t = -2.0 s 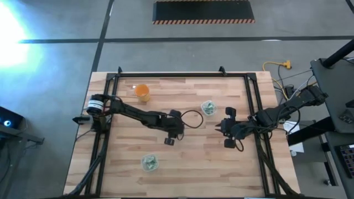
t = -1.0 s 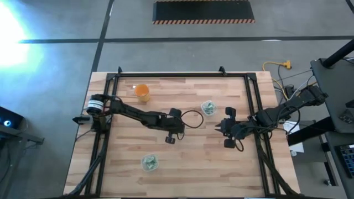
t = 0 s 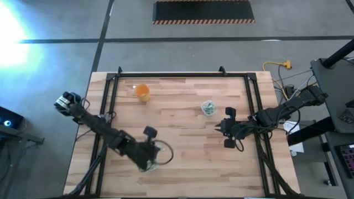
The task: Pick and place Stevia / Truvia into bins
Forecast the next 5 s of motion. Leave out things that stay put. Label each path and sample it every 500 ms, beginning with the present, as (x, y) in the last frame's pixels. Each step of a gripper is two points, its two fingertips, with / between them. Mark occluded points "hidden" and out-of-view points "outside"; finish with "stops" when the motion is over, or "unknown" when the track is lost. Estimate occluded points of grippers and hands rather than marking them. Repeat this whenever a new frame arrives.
robot's left gripper: (160, 147)/(160, 147) (152, 163)/(152, 163) (150, 164)/(150, 164) (150, 161)/(150, 161) (151, 157)/(151, 160) (151, 156)/(150, 160) (150, 119)/(153, 123) (164, 137)/(163, 141) (157, 100)/(158, 105) (139, 101)/(139, 106) (126, 102)/(127, 107)
robot's right gripper: (215, 129)/(216, 127) (215, 129)/(215, 127) (215, 129)/(215, 127) (214, 128)/(214, 126) (214, 128)/(214, 126) (211, 129)/(212, 127) (210, 127)/(210, 124) (210, 126)/(210, 124) (213, 118)/(213, 116) (227, 107)/(227, 105) (233, 107)/(233, 105)

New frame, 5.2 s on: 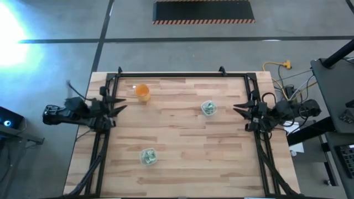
robot's left gripper: (129, 101)/(130, 106) (136, 107)/(136, 112) (137, 108)/(138, 112) (137, 109)/(138, 113) (138, 109)/(138, 113) (138, 109)/(139, 113) (139, 111)/(140, 115) (141, 113)/(141, 117) (140, 122)/(140, 126) stops
robot's right gripper: (233, 108)/(233, 106) (230, 110)/(230, 108) (230, 113)/(230, 111) (226, 117)/(226, 115) (225, 120)/(224, 118) (224, 120)/(224, 118) (223, 119)/(222, 117) stops

